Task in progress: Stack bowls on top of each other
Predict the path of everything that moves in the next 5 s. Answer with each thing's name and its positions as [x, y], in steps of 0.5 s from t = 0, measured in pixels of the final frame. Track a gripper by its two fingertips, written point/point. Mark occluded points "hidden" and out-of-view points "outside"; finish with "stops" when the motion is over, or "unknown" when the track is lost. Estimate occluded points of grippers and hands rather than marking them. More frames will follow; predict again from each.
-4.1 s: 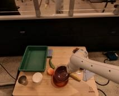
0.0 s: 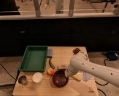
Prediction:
red bowl: [60, 79] [60, 79] [60, 79] [60, 79] [61, 79] [62, 78] stops
robot's right gripper: [68, 77]/[67, 78] [68, 78]/[67, 78] [68, 76]/[67, 77] [71, 75]/[64, 76] [73, 74]/[62, 76] stops

